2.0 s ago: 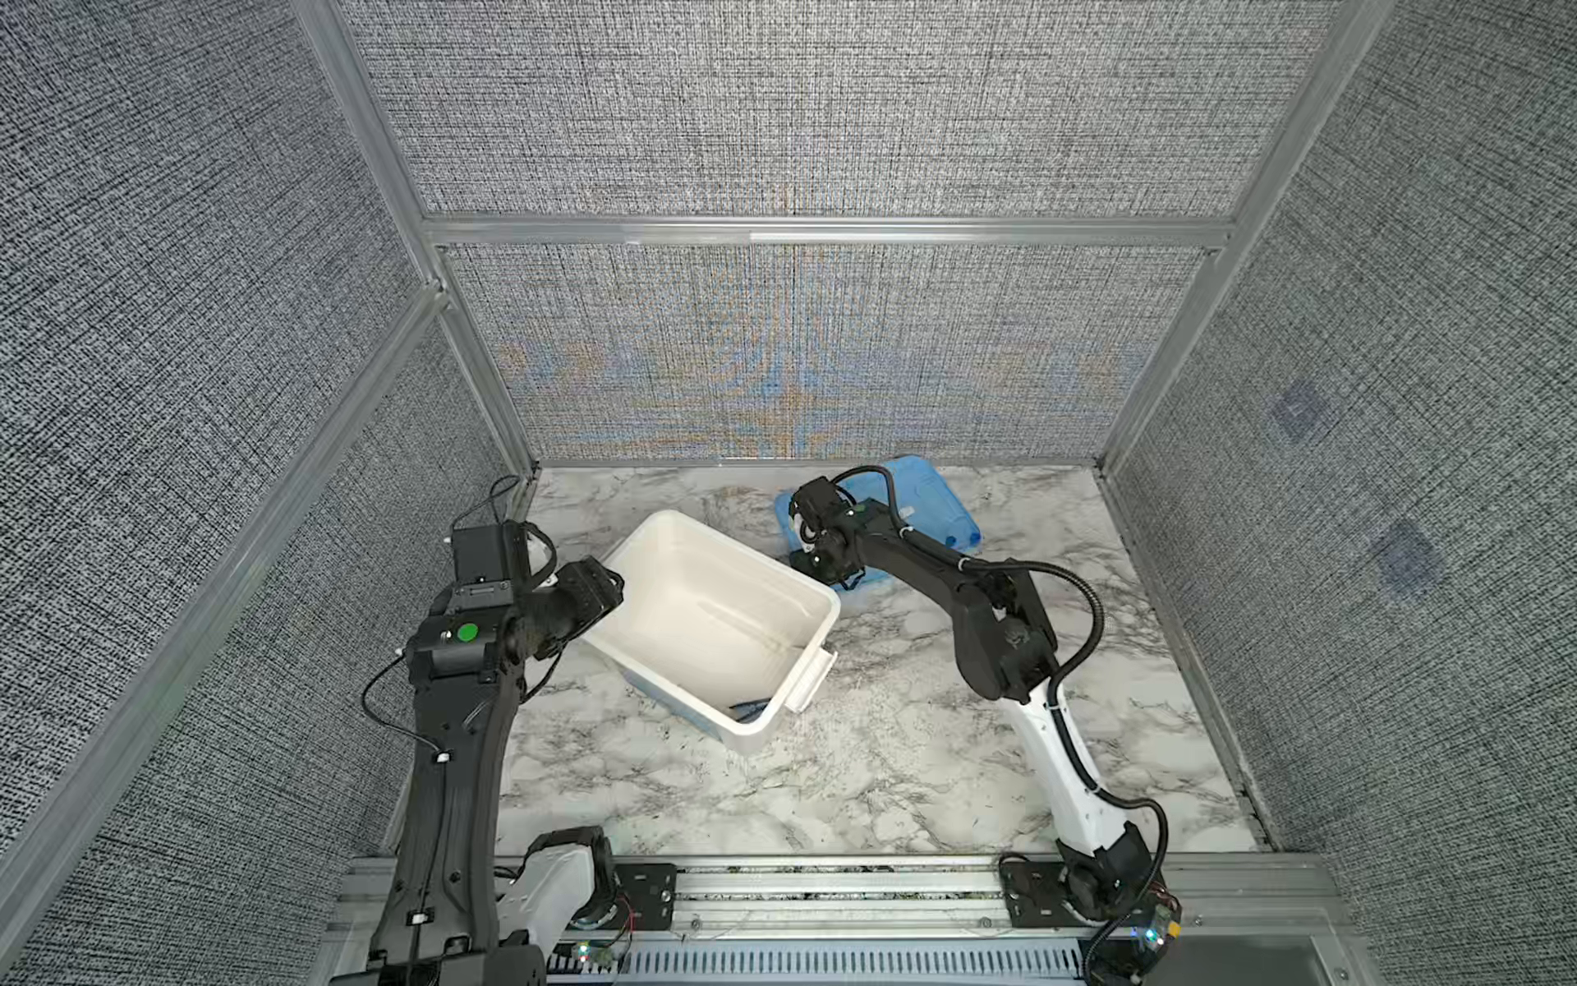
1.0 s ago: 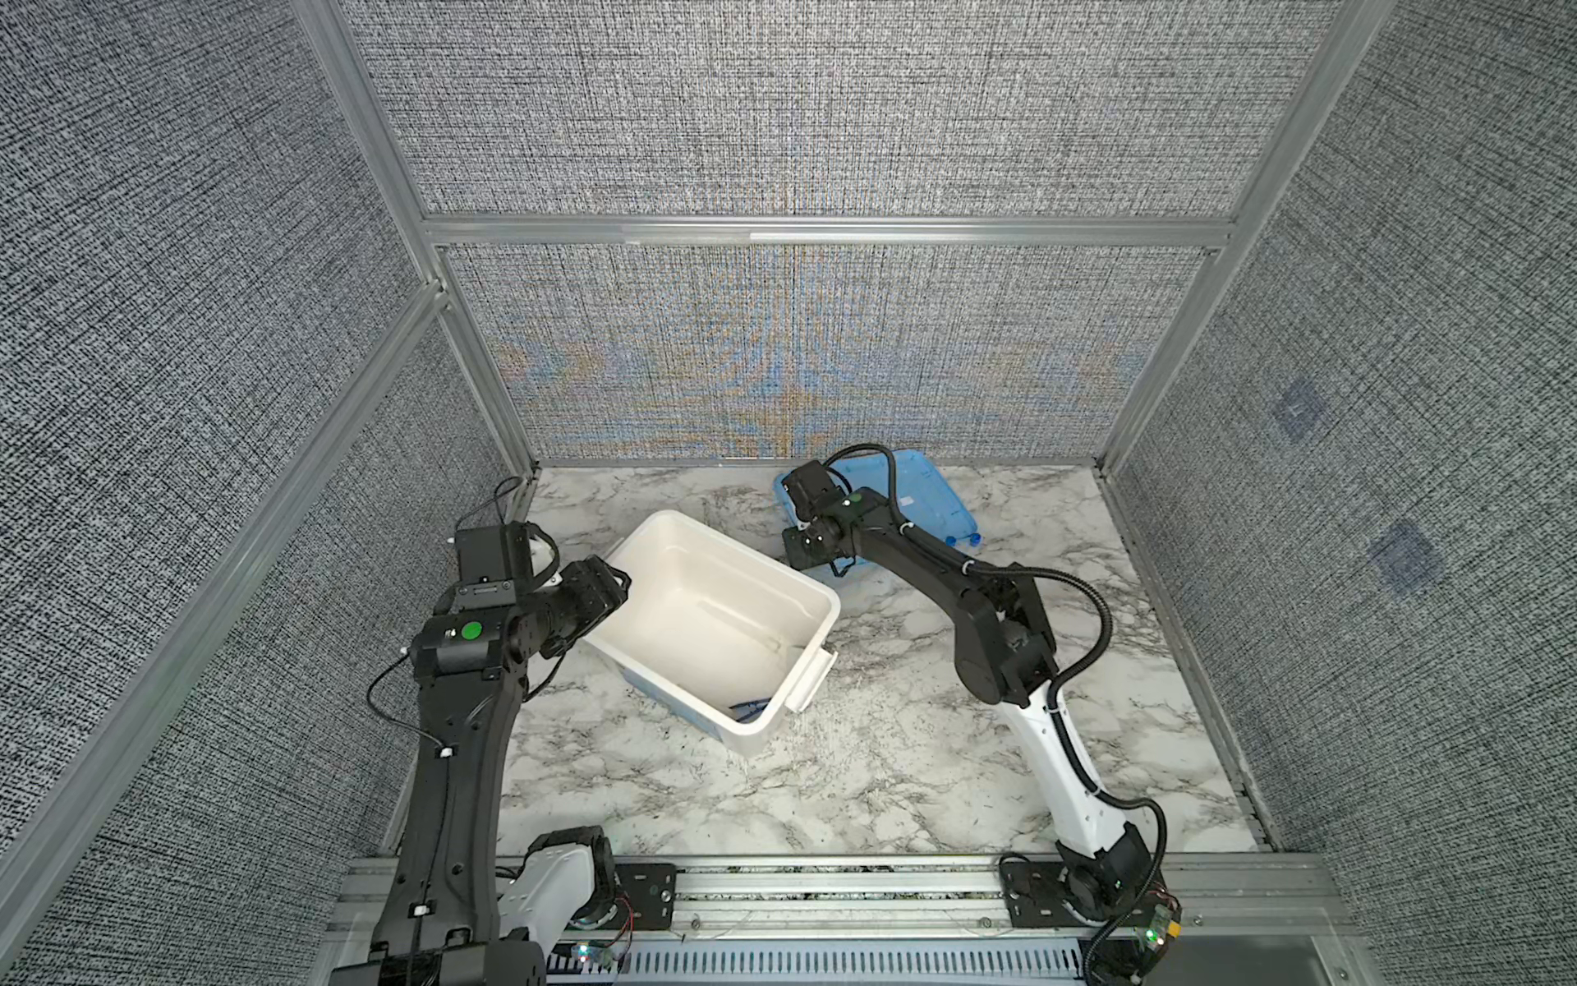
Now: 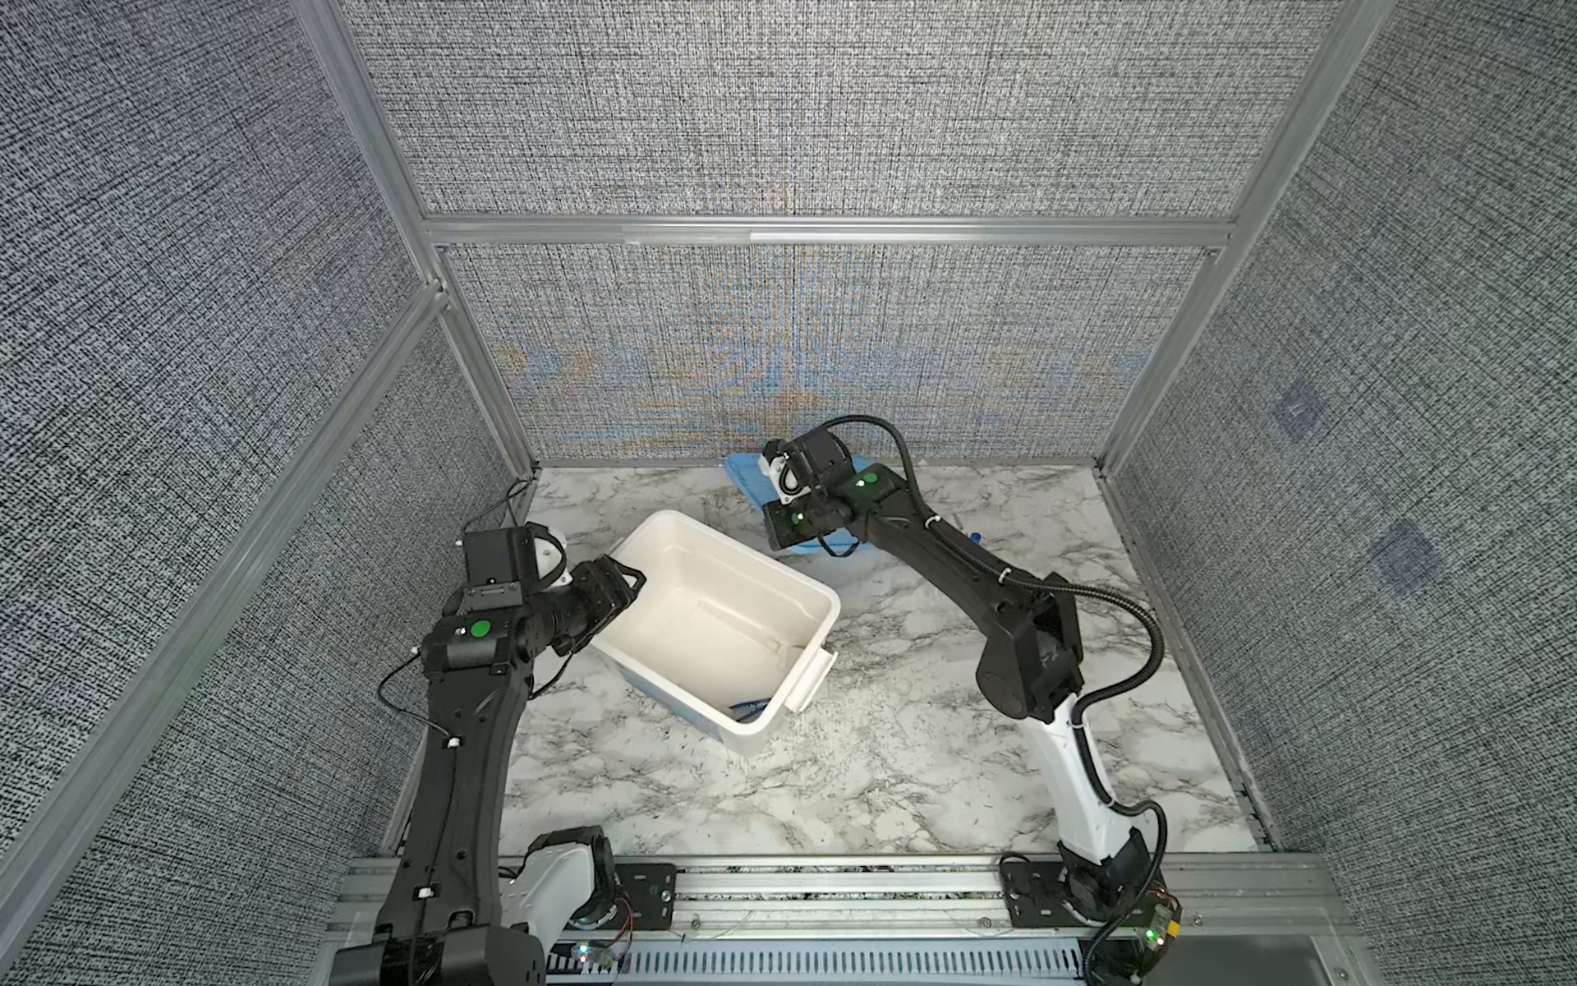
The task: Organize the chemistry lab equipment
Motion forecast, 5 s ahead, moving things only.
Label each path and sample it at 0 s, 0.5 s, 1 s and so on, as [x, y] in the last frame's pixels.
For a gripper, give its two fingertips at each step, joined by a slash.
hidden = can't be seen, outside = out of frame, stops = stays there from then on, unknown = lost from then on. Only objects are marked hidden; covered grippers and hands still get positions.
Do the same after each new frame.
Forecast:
blue plastic lid: [823, 503] [807, 506] [786, 513] [756, 528] [752, 516] [742, 531] [733, 535] [717, 535] [695, 525] [630, 532] [571, 539]
robot's left gripper: [609, 608]/[642, 577] [619, 601]/[649, 571] [622, 601]/[651, 570] [626, 604]/[656, 570] [645, 598]/[672, 563] [658, 585]/[680, 552] [659, 577]/[673, 557] [651, 566]/[660, 555] [629, 544]/[635, 538] [556, 527]/[566, 524] [501, 547]/[514, 544]
robot's right gripper: [771, 525]/[772, 525] [769, 523]/[770, 523] [750, 534]/[751, 534] [724, 574]/[725, 573] [719, 608]/[720, 608] [706, 620]/[707, 619] [693, 640]/[694, 639] [696, 634]/[703, 626] [730, 614]/[746, 598] [761, 601]/[783, 580] [742, 603]/[764, 583]

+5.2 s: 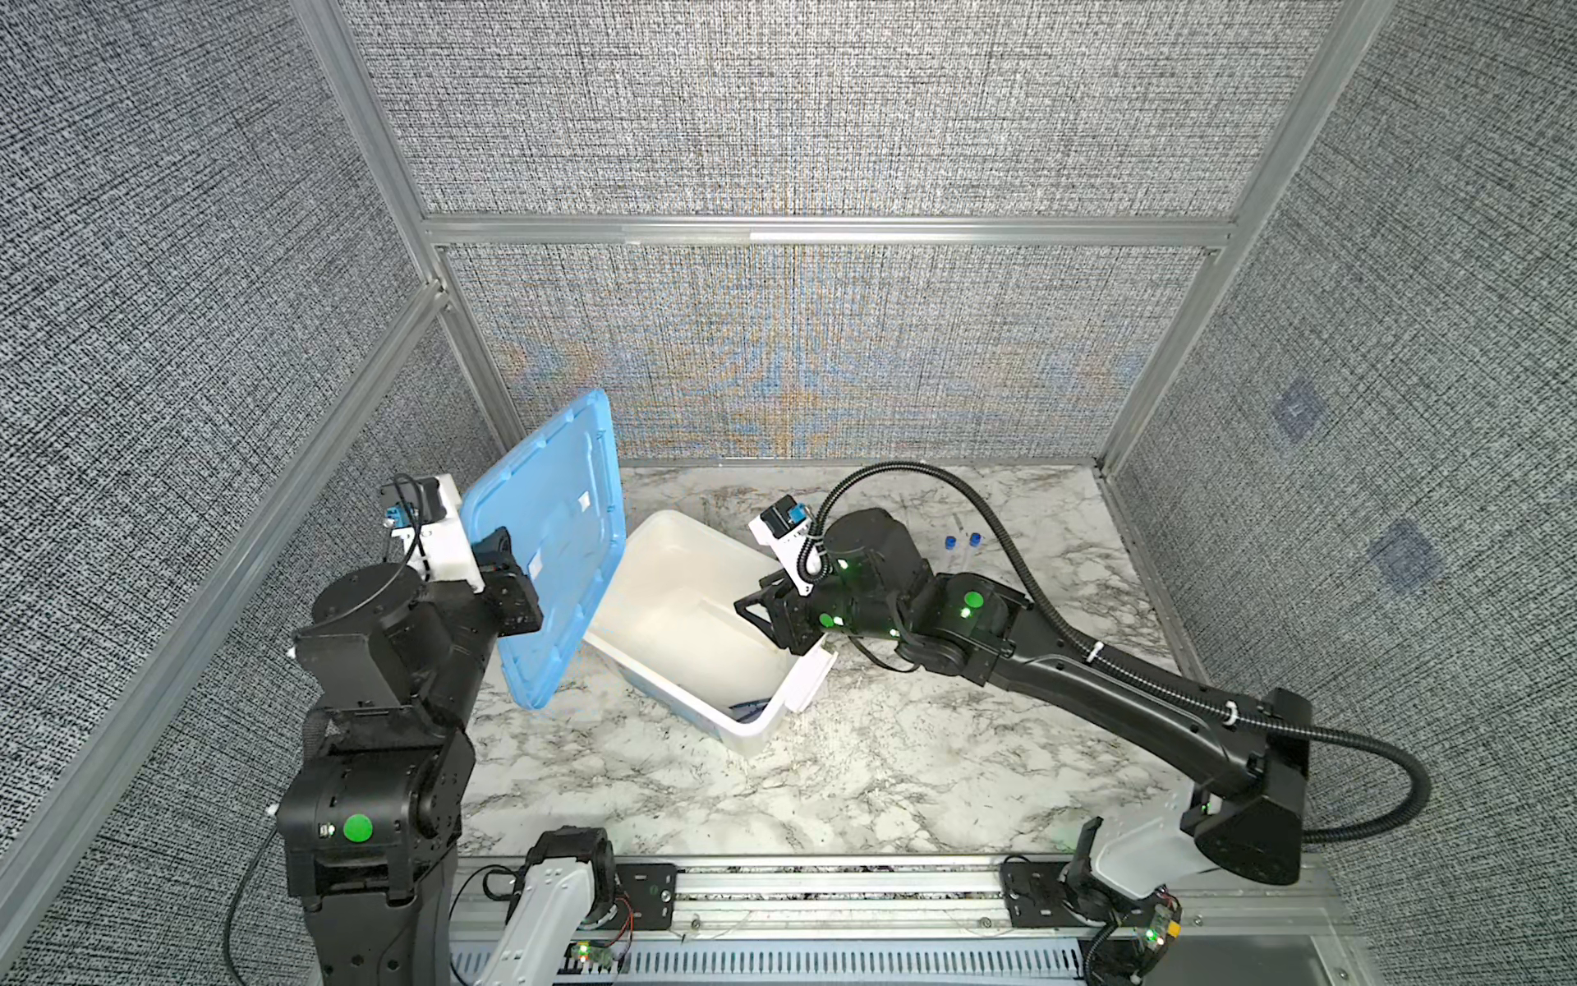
blue plastic lid: [547, 542] [537, 547] [594, 537] [626, 523] [640, 525] [654, 531] [644, 559] [639, 570] [650, 582] [653, 590] [658, 594]
robot's left gripper: [490, 532]/[504, 530] [495, 520]/[510, 521] [569, 520]/[581, 523] [611, 540]/[621, 544] [616, 547]/[626, 553] [629, 565]/[639, 573] [632, 587]/[642, 596] [640, 598]/[688, 662] [699, 601]/[735, 665] [561, 616]/[629, 592] [517, 660]/[586, 624]
robot's right gripper: [736, 606]/[758, 587] [740, 607]/[762, 589] [750, 602]/[772, 587] [730, 552]/[759, 573] [682, 495]/[693, 542] [664, 497]/[673, 534] [668, 528]/[675, 547] [682, 555]/[685, 565] [709, 588]/[712, 599] [717, 595]/[722, 614] [743, 594]/[755, 619]

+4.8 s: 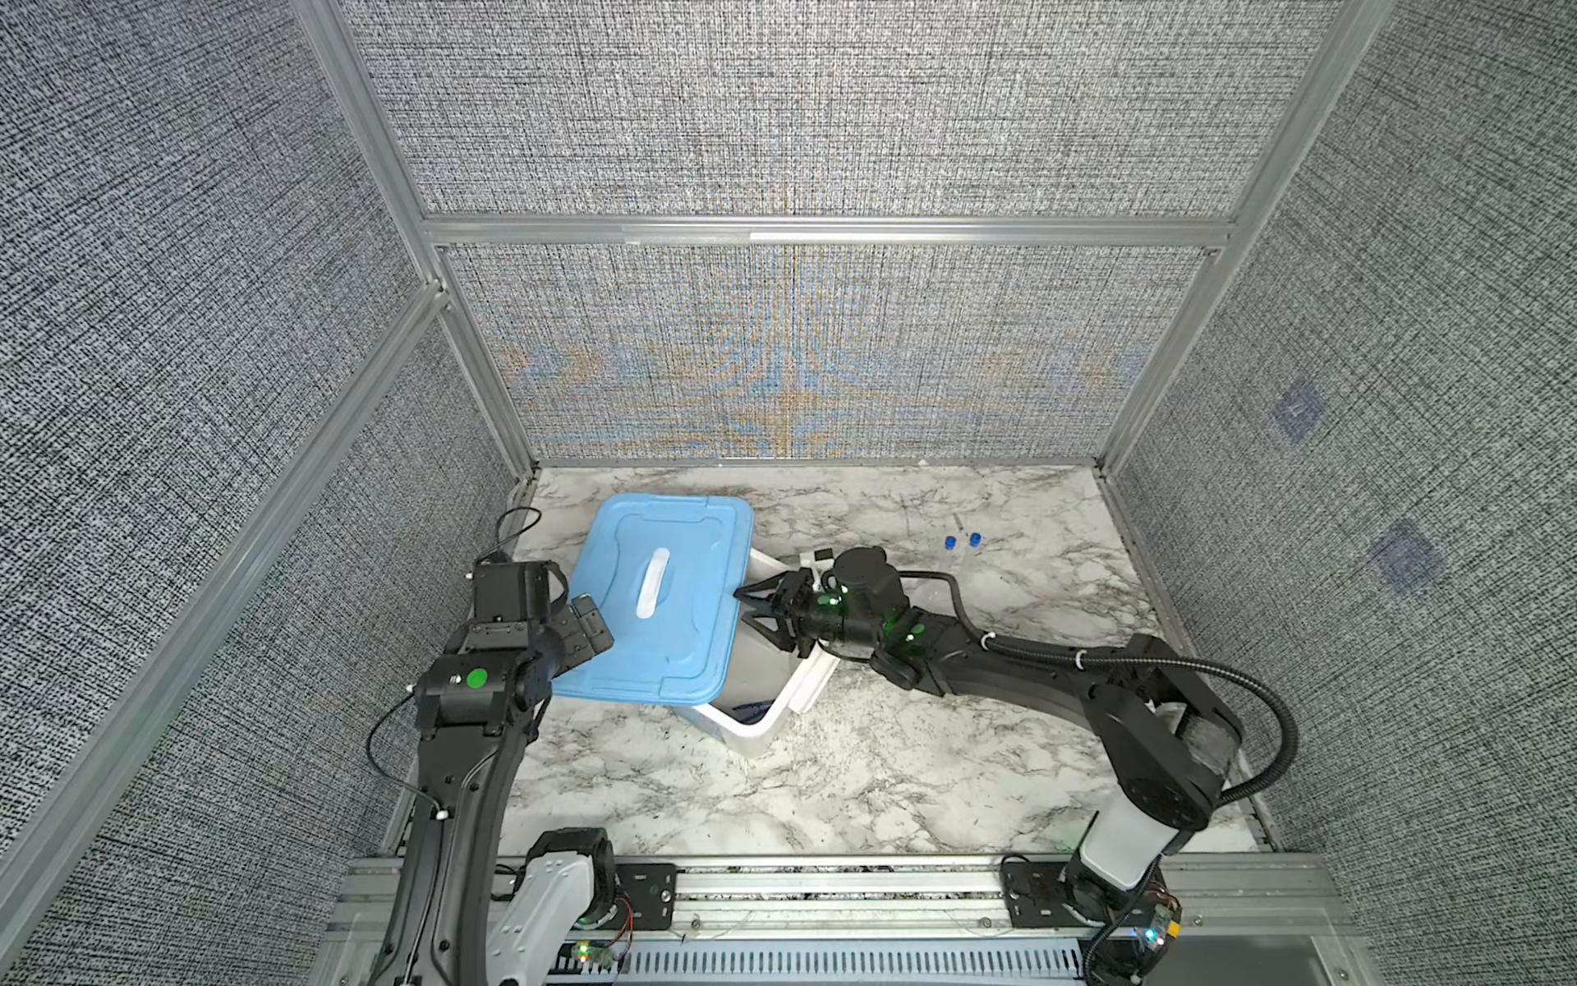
blue plastic lid: [653, 594] [660, 588] [651, 574] [621, 564] [615, 562] [614, 563] [614, 566] [641, 574] [678, 588] [707, 595] [721, 606]
robot's left gripper: [518, 655]/[589, 619] [544, 655]/[604, 623] [596, 654]/[639, 632] [623, 657]/[657, 638] [628, 653]/[659, 634] [628, 653]/[660, 635] [623, 646]/[657, 628] [609, 626]/[648, 610] [610, 635]/[648, 617] stops
robot's right gripper: [736, 593]/[742, 613] [739, 591]/[756, 612] [728, 593]/[752, 606] [740, 602]/[764, 611] [684, 599]/[711, 616] [680, 593]/[693, 604] [678, 580]/[681, 585] [693, 583]/[696, 587] [745, 617]/[747, 620] [784, 635]/[786, 638] [800, 656]/[808, 662]

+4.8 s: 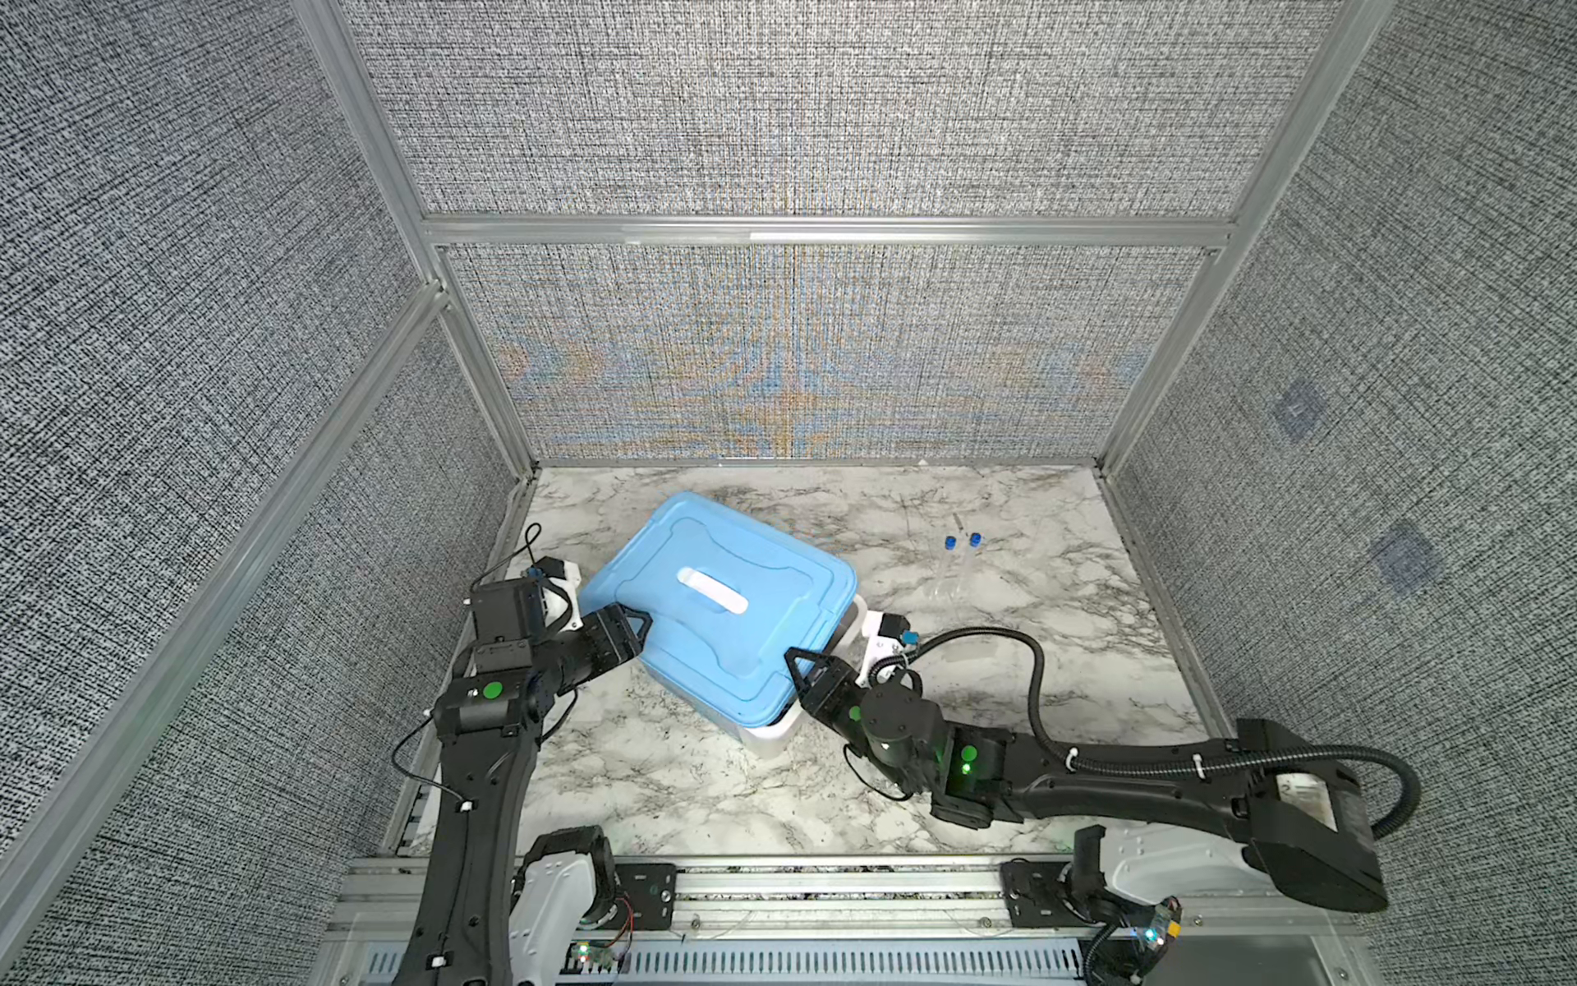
blue plastic lid: [717, 601] [727, 611] [727, 611] [731, 614] [747, 623] [748, 615] [750, 610] [754, 618] [755, 620] [761, 613] [779, 609]
white plastic bin: [724, 631] [732, 631] [732, 631] [735, 632] [749, 638] [751, 633] [752, 630] [757, 637] [759, 640] [764, 634] [782, 631]
robot's left gripper: [611, 638]/[649, 618] [602, 626]/[644, 605] [555, 582]/[612, 559] [610, 566]/[653, 551] [638, 579]/[681, 568] [633, 588]/[677, 574] [631, 592]/[675, 572] [624, 620]/[668, 595] [625, 644]/[670, 610] [623, 661]/[668, 627] [660, 660]/[694, 627]
robot's right gripper: [790, 651]/[796, 657] [823, 661]/[833, 670] [841, 661]/[867, 676] [834, 635]/[870, 655] [840, 623]/[870, 639] [850, 595]/[882, 608] [844, 585]/[877, 595] [846, 582]/[889, 587] [845, 597]/[882, 597] [845, 578]/[877, 572] [854, 572]/[889, 562]

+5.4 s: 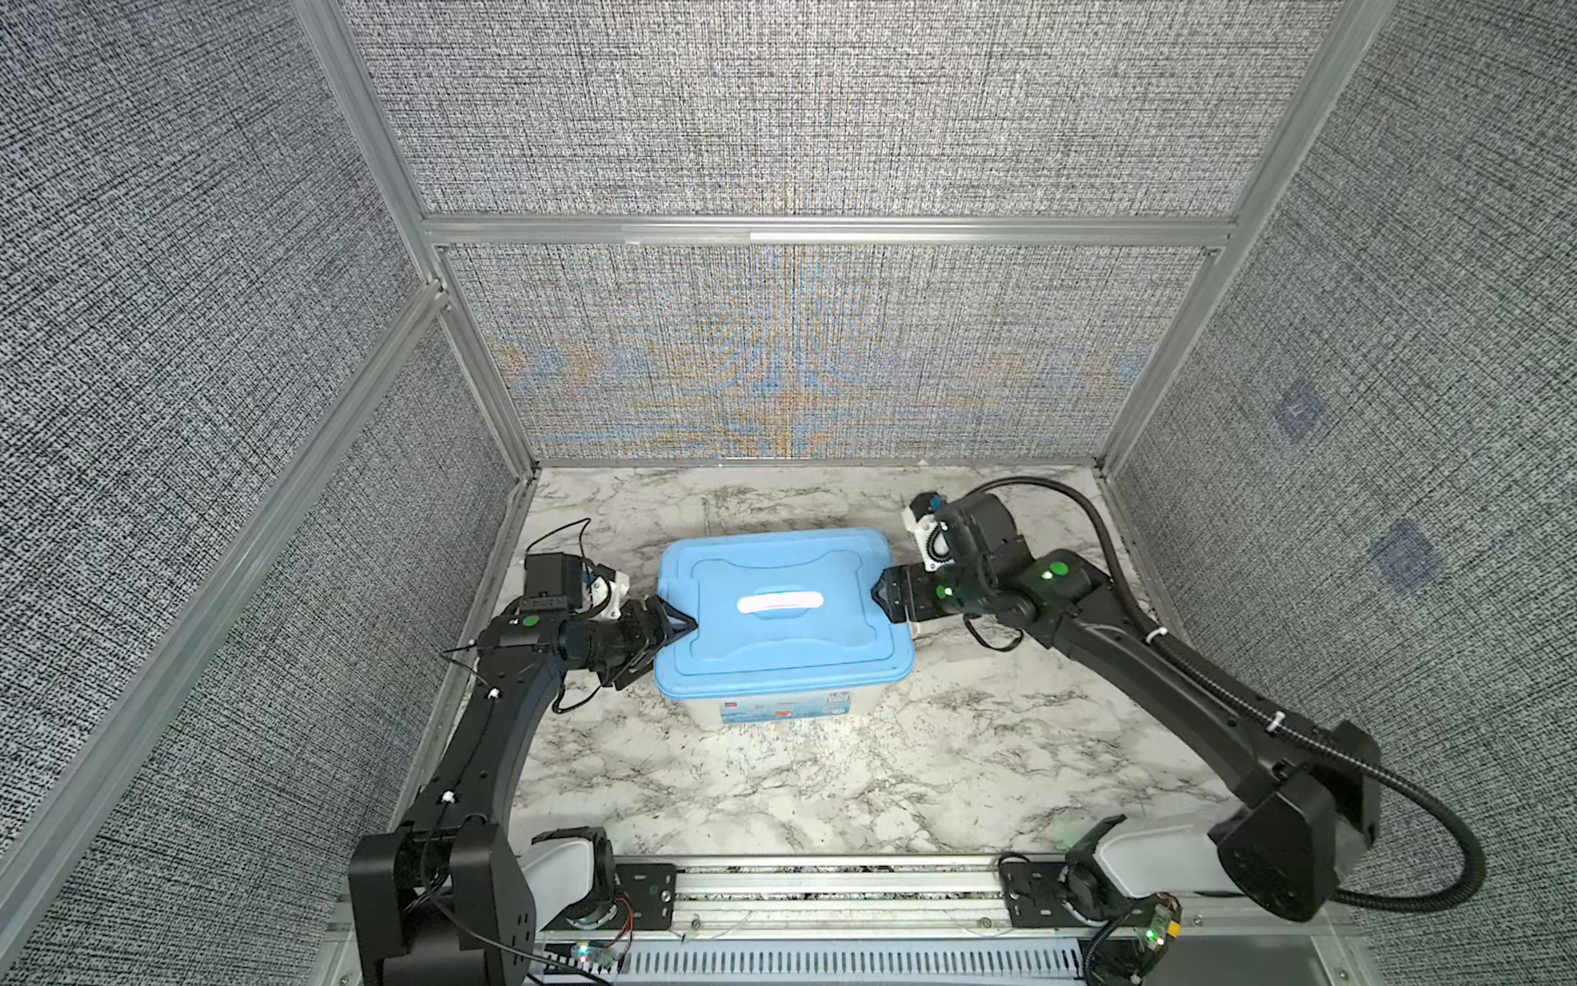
robot's left gripper: [661, 659]/[694, 627] [664, 657]/[695, 626] [666, 656]/[697, 626] [664, 653]/[696, 625] [645, 651]/[685, 622] [633, 643]/[674, 604] [641, 616]/[667, 589] [638, 616]/[671, 586] [644, 641]/[679, 600] [644, 622]/[673, 596] [653, 617]/[673, 605]
robot's right gripper: [875, 592]/[924, 583] [875, 617]/[915, 630] [874, 608]/[897, 616] [871, 612]/[898, 610] [866, 600]/[891, 595] stops

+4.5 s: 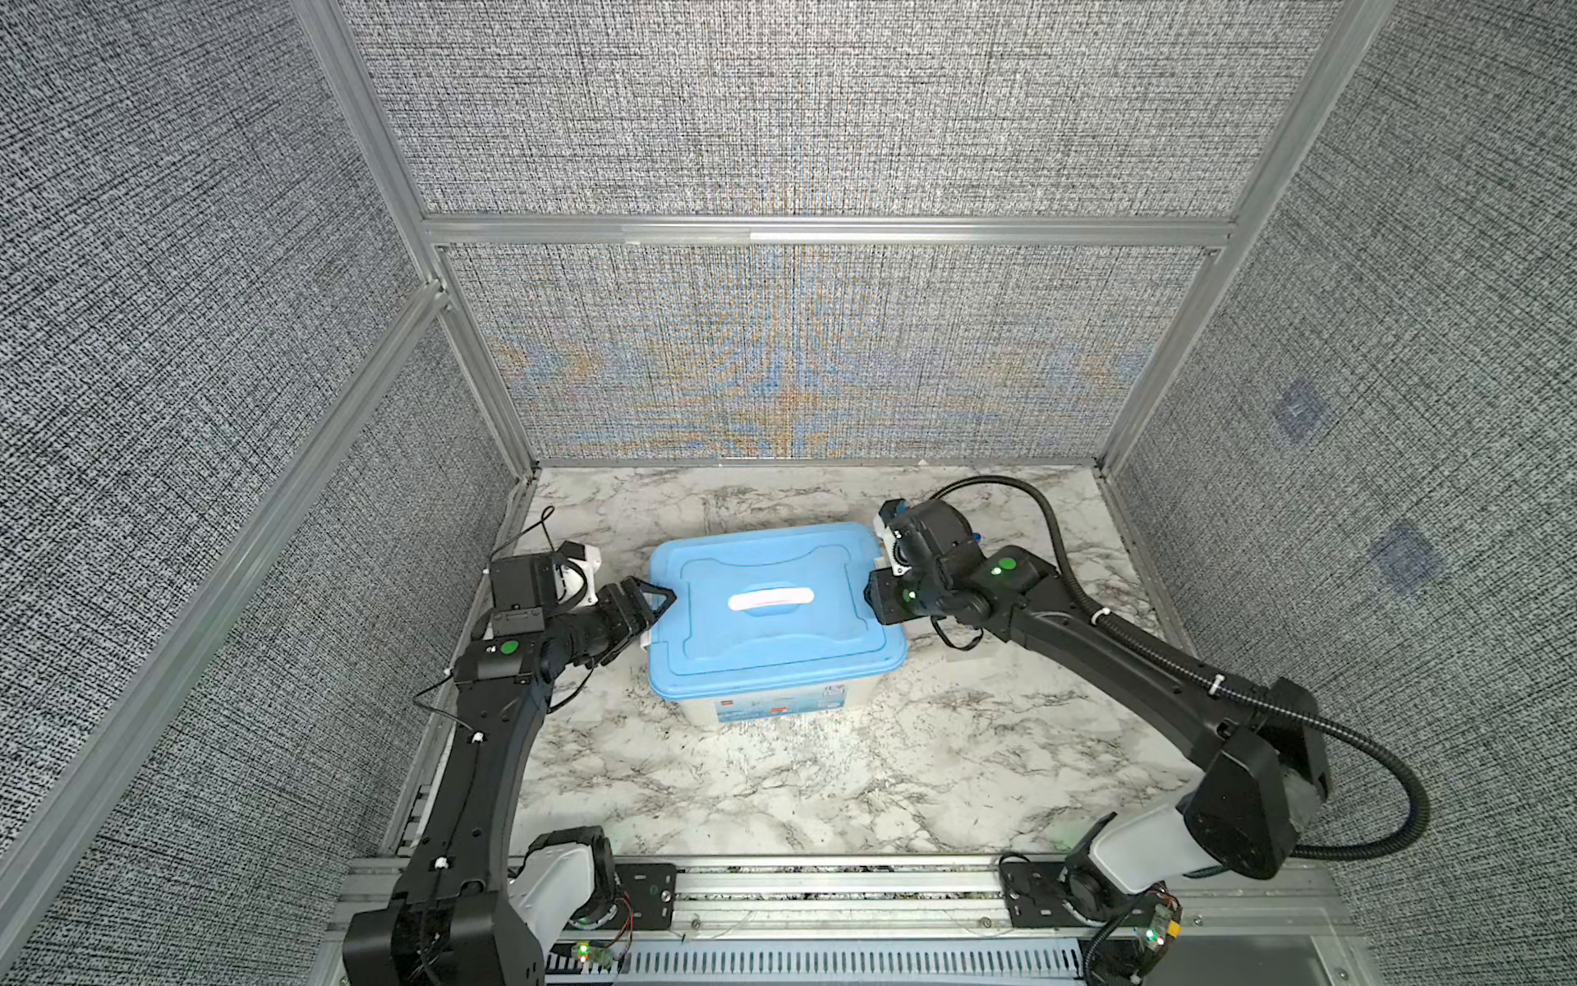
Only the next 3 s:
blue plastic lid: [774, 606] [772, 606] [778, 611] [798, 625] [811, 635] stops
white plastic bin: [776, 629] [775, 629] [780, 634] [798, 646] [811, 655] stops
robot's left gripper: [644, 622]/[673, 596] [653, 617]/[673, 605] [656, 622]/[679, 612] [687, 631]/[711, 624] [680, 645]/[734, 631] [590, 594]/[659, 577] [550, 631]/[618, 615]
robot's right gripper: [865, 598]/[889, 593] [864, 598]/[888, 593] [868, 612]/[892, 606] [899, 633]/[925, 628] [899, 643]/[941, 635] [954, 616]/[1023, 601] [1021, 644]/[1088, 649]

